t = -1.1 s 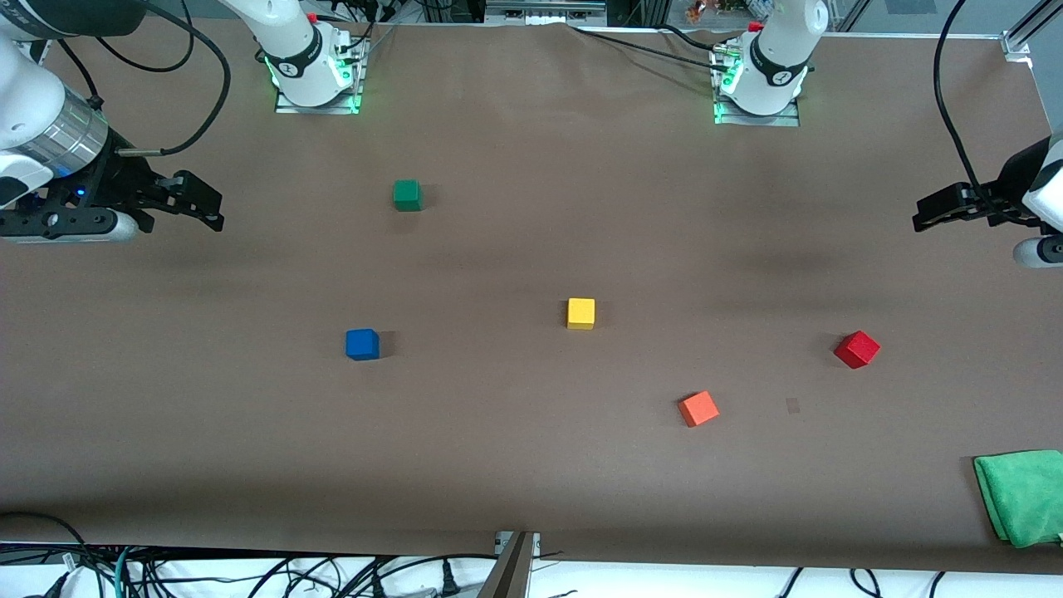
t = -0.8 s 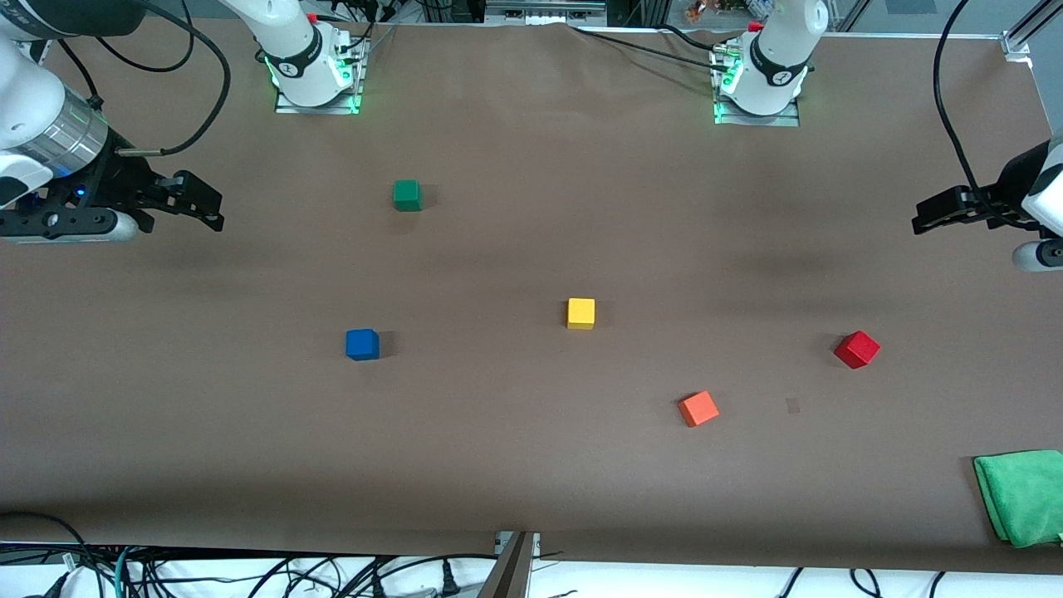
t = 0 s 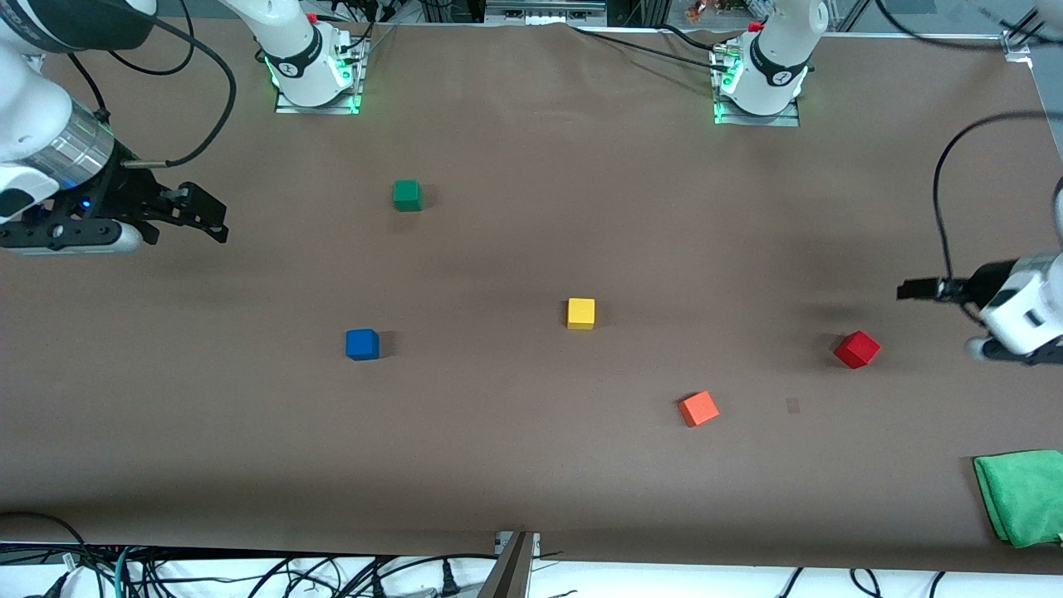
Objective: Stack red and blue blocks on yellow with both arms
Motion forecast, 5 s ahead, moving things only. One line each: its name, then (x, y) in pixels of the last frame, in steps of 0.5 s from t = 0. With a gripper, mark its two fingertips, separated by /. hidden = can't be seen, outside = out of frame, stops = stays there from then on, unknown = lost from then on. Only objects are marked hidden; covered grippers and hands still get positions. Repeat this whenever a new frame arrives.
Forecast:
red block: (857, 349) (857, 349) (854, 351) (846, 351) (780, 343) (714, 335) hidden (585, 297) stops
blue block: (362, 344) (362, 344) (362, 344) (358, 342) (326, 327) (294, 313) (300, 311) (321, 307) (341, 305) (360, 302) (377, 301)
robot's left gripper: (900, 294)/(954, 297) (853, 327)/(900, 347) (843, 328)/(886, 353) (840, 327)/(879, 350) (831, 342)/(855, 358) (718, 328)/(744, 336) (611, 293)/(638, 296) (575, 289)/(602, 291) (570, 289)/(596, 291) (567, 293)/(597, 294) (612, 327)/(664, 325)
robot's right gripper: (158, 240)/(222, 239) (243, 302)/(296, 300) (322, 348)/(368, 345) (339, 353)/(372, 351) (323, 347)/(350, 346) (269, 323)/(301, 321) (278, 323)/(311, 320) (297, 318)/(330, 317) (319, 314)/(352, 315) (334, 311)/(367, 313) (354, 308)/(386, 312)

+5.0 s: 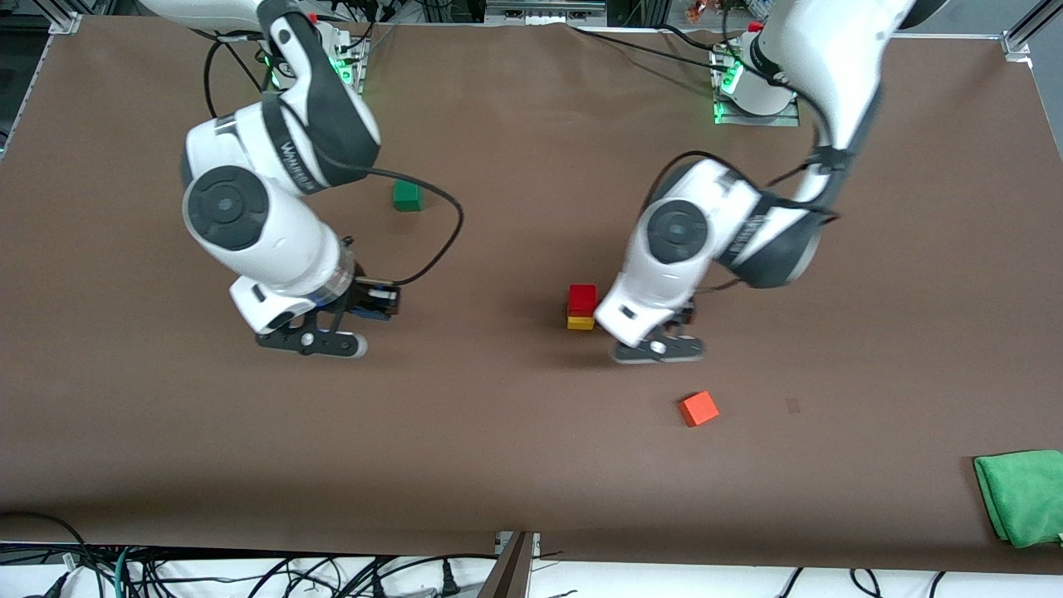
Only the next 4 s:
blue block: (377, 301) (521, 263) (568, 265) (580, 280) (583, 290) stops
robot's left gripper: (612, 327)/(664, 325) (743, 334)/(801, 333) (864, 273)/(932, 278) (882, 233)/(947, 235) (899, 241)/(964, 242) stops
robot's right gripper: (354, 308)/(386, 312) (500, 269)/(530, 277) (559, 269)/(587, 276) (563, 290)/(590, 295) (567, 294)/(593, 298) (565, 299)/(596, 304) (551, 299)/(599, 307) (438, 302)/(494, 316) (227, 245)/(288, 254)

